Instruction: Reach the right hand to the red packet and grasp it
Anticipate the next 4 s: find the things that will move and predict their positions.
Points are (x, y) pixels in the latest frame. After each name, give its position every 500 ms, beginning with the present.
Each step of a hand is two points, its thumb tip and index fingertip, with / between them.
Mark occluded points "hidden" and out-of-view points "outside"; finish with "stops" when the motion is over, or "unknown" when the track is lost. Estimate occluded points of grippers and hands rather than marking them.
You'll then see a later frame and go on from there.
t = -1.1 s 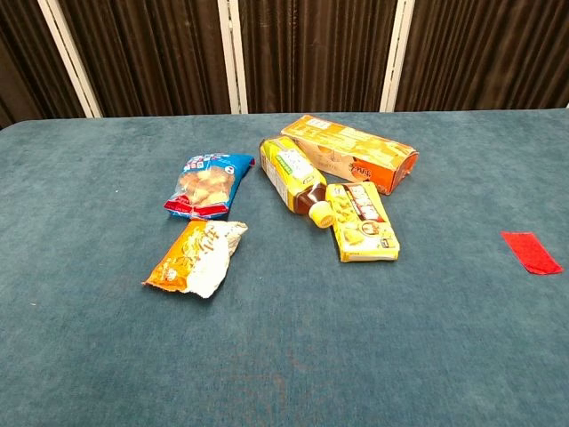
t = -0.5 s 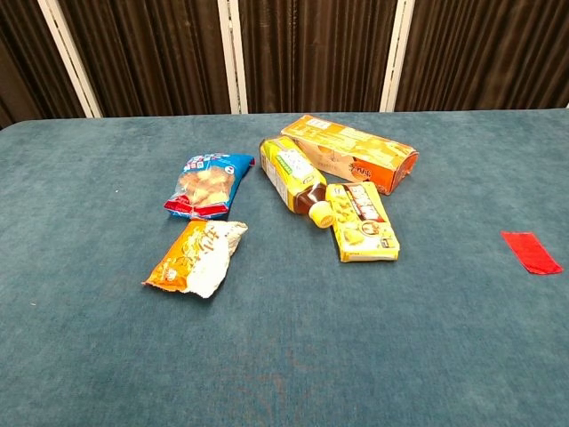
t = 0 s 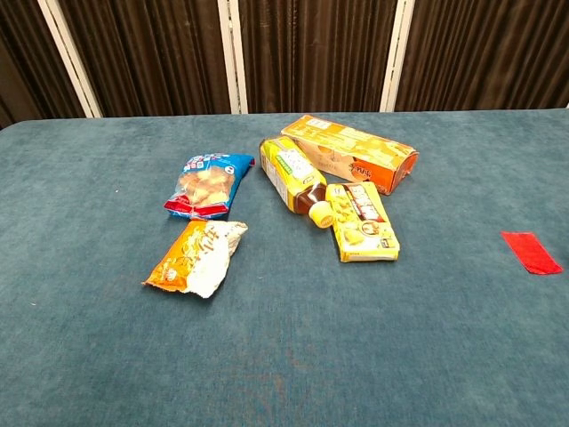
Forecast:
flat red packet: (532, 253) (532, 253) (532, 253) (532, 253) (532, 253) (530, 252) (528, 240) (526, 221) (533, 161)
right robot hand: outside outside (567, 275)/(567, 257) (567, 274)/(554, 258) (560, 272)/(545, 259) (553, 269)/(544, 262) (549, 246)/(544, 241) (549, 209)/(545, 203) (554, 149)/(550, 144)

